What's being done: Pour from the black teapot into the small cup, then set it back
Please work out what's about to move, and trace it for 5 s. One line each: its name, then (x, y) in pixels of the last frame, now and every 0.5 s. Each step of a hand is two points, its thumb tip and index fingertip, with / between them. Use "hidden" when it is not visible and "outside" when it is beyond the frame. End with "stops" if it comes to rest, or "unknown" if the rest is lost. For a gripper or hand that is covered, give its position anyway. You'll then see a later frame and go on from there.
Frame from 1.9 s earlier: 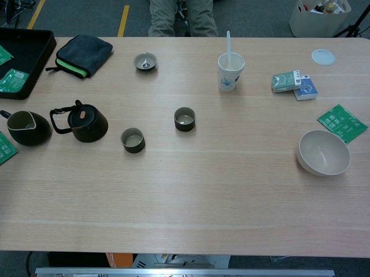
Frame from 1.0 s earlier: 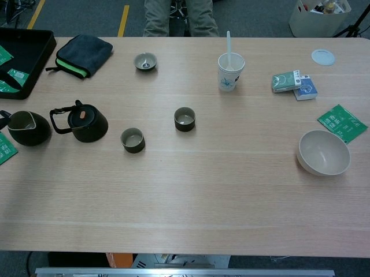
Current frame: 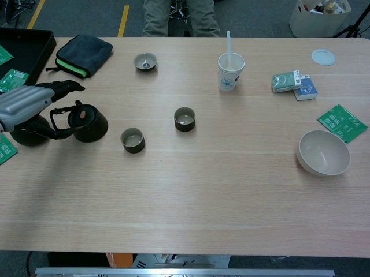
black teapot: (84, 122) (84, 122) (86, 118) (85, 110) (83, 106) (83, 105) (83, 105) (85, 106) (96, 113) (104, 120) (106, 125)
five-fingered robot hand: (76, 129)/(85, 89) (76, 137)/(93, 98) (79, 125)/(95, 86) (74, 116)/(90, 78) (68, 105)/(81, 66) (70, 81)/(65, 66) (69, 78)/(54, 78) (75, 85)/(58, 85) (92, 86)/(78, 86) (107, 88)/(95, 88) (112, 94)/(102, 93)

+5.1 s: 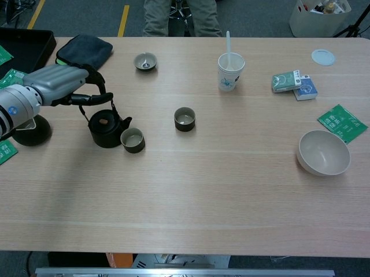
black teapot: (107, 126) (107, 127) (107, 129) (107, 129) (107, 129) (109, 121) (112, 114) (116, 108) (119, 104) stops
five-fingered robot hand: (113, 95)/(103, 94) (112, 104)/(102, 103) (92, 127)/(102, 105) (90, 137)/(111, 97) (96, 145)/(118, 103) (95, 138)/(115, 96) (96, 128)/(113, 87) (99, 120)/(115, 80) (100, 118)/(114, 81) (97, 123)/(108, 95) (106, 125)/(118, 99)

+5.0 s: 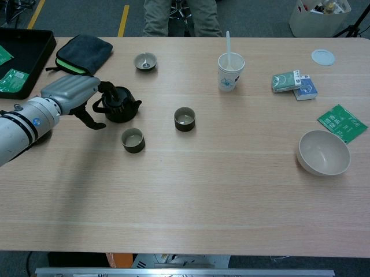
black teapot: (119, 104) (119, 104) (119, 104) (119, 104) (119, 104) (119, 105) (118, 107) (115, 109) (109, 111) (99, 112) (93, 108)
five-fingered robot hand: (106, 125)/(118, 99) (108, 129)/(120, 102) (110, 132)/(121, 104) (110, 130)/(120, 103) (109, 135)/(119, 107) (108, 139)/(115, 111) (110, 138)/(111, 113) (116, 124)/(107, 111) (121, 101)/(103, 105) (117, 91)/(97, 96) (111, 88)/(92, 90)

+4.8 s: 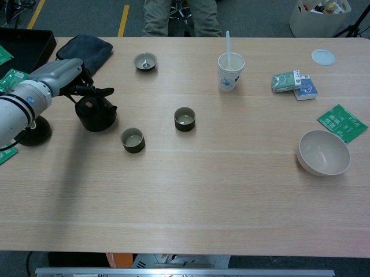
black teapot: (95, 111) (91, 105) (89, 104) (88, 108) (89, 111) (94, 114) (99, 115) (101, 114) (103, 113) stops
five-fingered robot hand: (114, 90)/(94, 91) (106, 85)/(90, 87) (101, 82)/(89, 86) (102, 86)/(91, 89) (109, 94)/(98, 96) (117, 103)/(107, 103) (122, 107)/(112, 107) (125, 107)/(116, 107) (127, 107)/(118, 107) stops

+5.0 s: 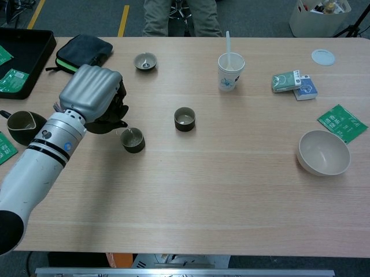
black teapot: (103, 112) (105, 113) (104, 113) (100, 109) (93, 104) (87, 102) (84, 103) stops
five-fingered robot hand: (128, 107)/(119, 107) (129, 107)/(120, 107) (127, 103)/(117, 103) (119, 95)/(108, 94) (108, 87)/(97, 87) (99, 83)/(90, 84) (95, 85)/(86, 86) (93, 89)/(83, 89) (92, 85)/(85, 84) (88, 76)/(85, 71) (69, 63)/(69, 51)

